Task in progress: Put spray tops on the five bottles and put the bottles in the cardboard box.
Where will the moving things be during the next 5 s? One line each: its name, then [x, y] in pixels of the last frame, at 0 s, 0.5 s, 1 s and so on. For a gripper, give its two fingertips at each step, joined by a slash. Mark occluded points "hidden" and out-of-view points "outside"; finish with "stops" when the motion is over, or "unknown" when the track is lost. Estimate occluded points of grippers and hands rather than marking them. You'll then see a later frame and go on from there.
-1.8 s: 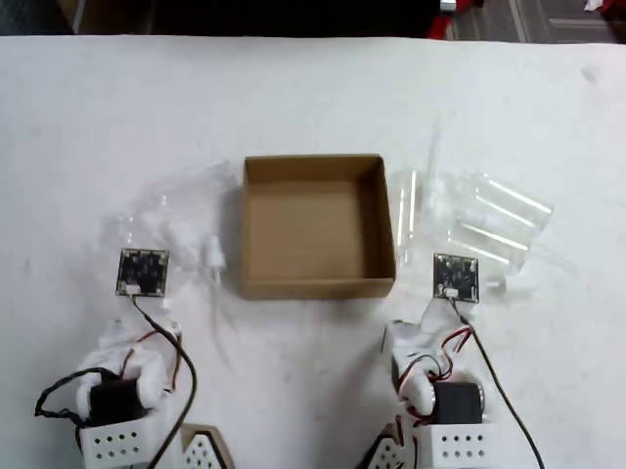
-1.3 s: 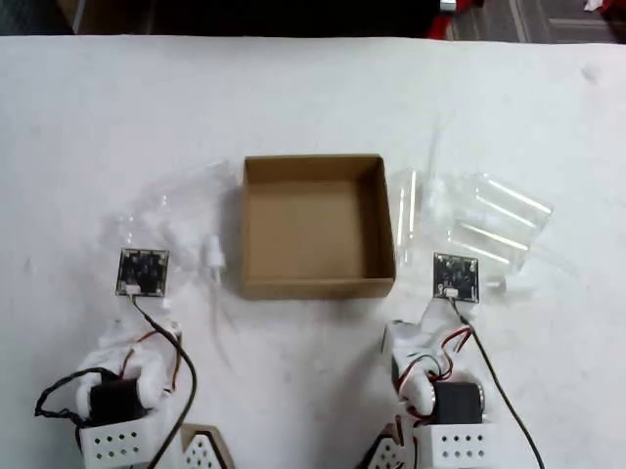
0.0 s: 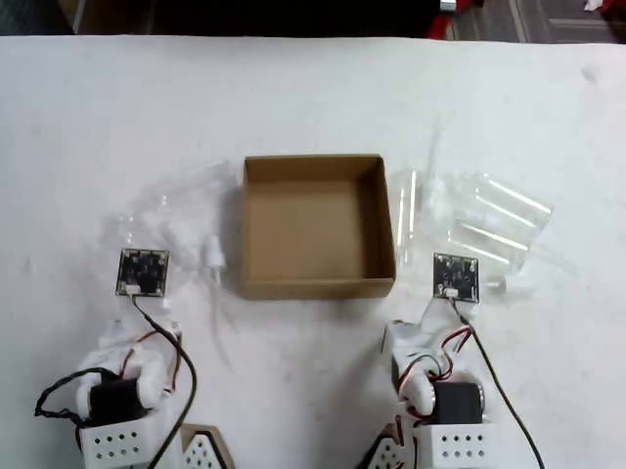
left gripper: [149, 267]/[156, 267] [149, 267]/[156, 267] [149, 267]/[156, 267] [149, 267]/[156, 267] [149, 267]/[156, 267] [149, 267]/[156, 267] [148, 267]/[156, 267] [139, 268]/[147, 268] [99, 273]/[109, 272] [79, 249]/[88, 247] [63, 211]/[76, 209]

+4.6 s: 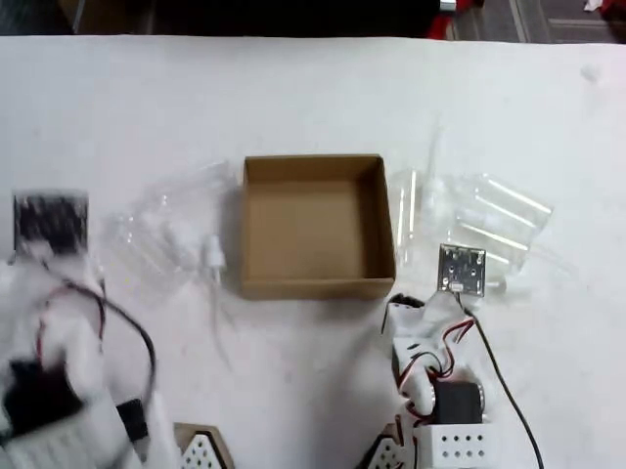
clear plastic bottle: [145, 255] [145, 255] [145, 255] [145, 255] [147, 256] [149, 257] [145, 258] [157, 241] [200, 195] [255, 200] [309, 181]
left gripper: [74, 244]/[84, 242] [61, 203]/[74, 200] [78, 223]/[114, 214] [86, 229]/[128, 215] [96, 232]/[137, 219] [103, 234]/[143, 221] [105, 234]/[138, 224] [129, 201]/[149, 197] [176, 122]/[198, 119] [234, 120]/[259, 121] [291, 116]/[312, 120]

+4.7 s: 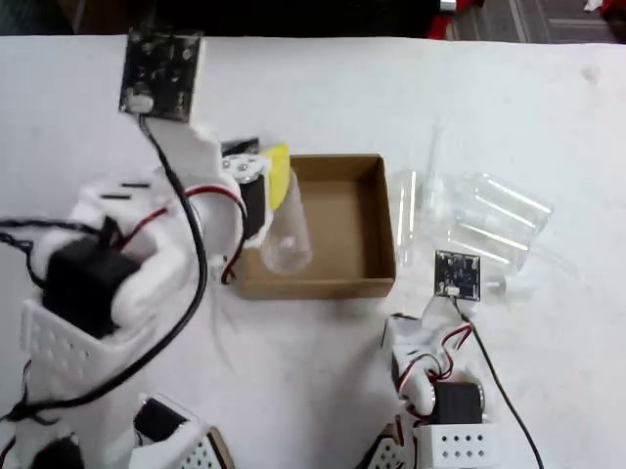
clear plastic bottle: [280, 217] [329, 156] [319, 164] [312, 174] stops
left gripper: [259, 140]/[287, 143] [313, 101]/[330, 106] [317, 118]/[336, 124] [318, 133]/[338, 140] [318, 132]/[339, 140] [319, 131]/[342, 138] [317, 124]/[357, 144] [272, 99]/[331, 110] [143, 90]/[204, 66] [122, 140]/[172, 107] [137, 179]/[181, 132]

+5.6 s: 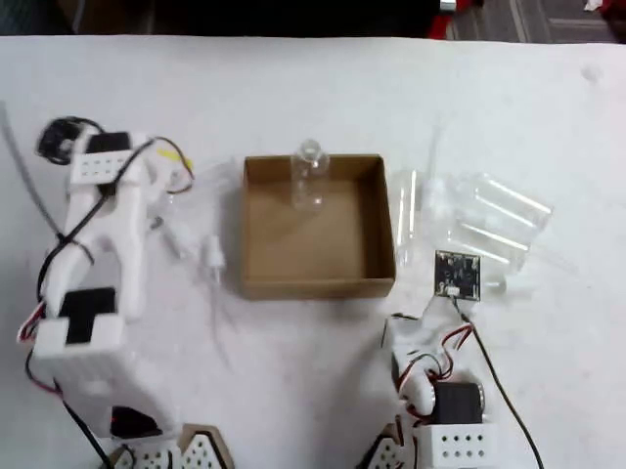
clear plastic bottle: [193, 188] [193, 187] [193, 191] [191, 198] [177, 176] [180, 168] [209, 178] [237, 188] [254, 178] [273, 170] [279, 169]
white spray top with tube: [193, 262] [167, 284] [147, 301] stops
left gripper: [155, 226]/[193, 163] [155, 226]/[185, 162] [154, 226]/[176, 170] [146, 210]/[159, 187] [128, 170]/[142, 150] [132, 134]/[148, 118] [167, 121]/[186, 112] [203, 107]/[223, 105] [229, 105]/[246, 106] [256, 102]/[274, 107] [268, 105]/[283, 108]

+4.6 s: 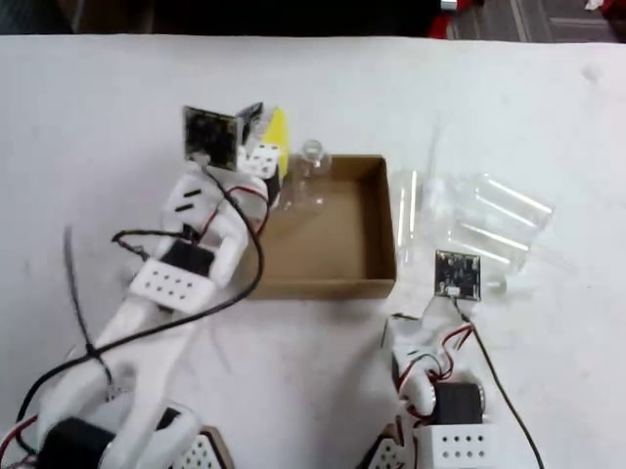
left gripper: [262, 102]/[280, 107] [269, 106]/[284, 108] [273, 116]/[287, 119] [274, 119]/[289, 123] [273, 124]/[293, 129] [271, 118]/[301, 125] [264, 101]/[299, 107] [238, 105]/[277, 108] [182, 142]/[224, 139] [126, 178]/[170, 170] [95, 187]/[141, 175]

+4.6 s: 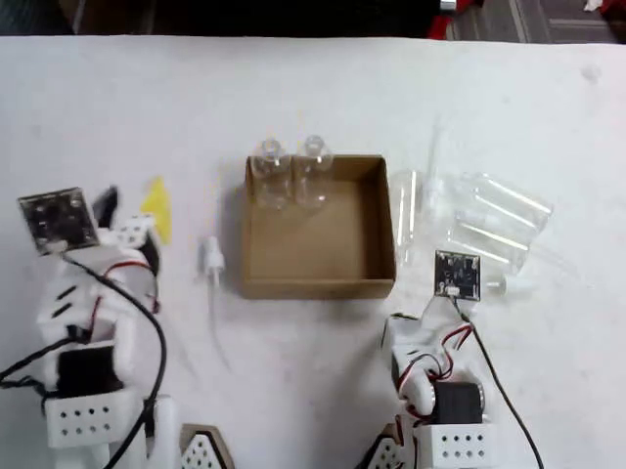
white spray top with tube: [147, 301] [147, 301] [147, 301] [147, 301] [147, 302] [145, 296] [155, 261] [185, 237] [195, 246] stops
left gripper: [114, 186]/[159, 176] [90, 188]/[136, 175] [66, 190]/[113, 174] [73, 213]/[116, 197] [100, 250]/[136, 234] [121, 273]/[149, 260] [137, 231]/[155, 224] [161, 204]/[190, 194] [155, 221]/[198, 208] [150, 222]/[193, 209] [141, 202]/[186, 189]

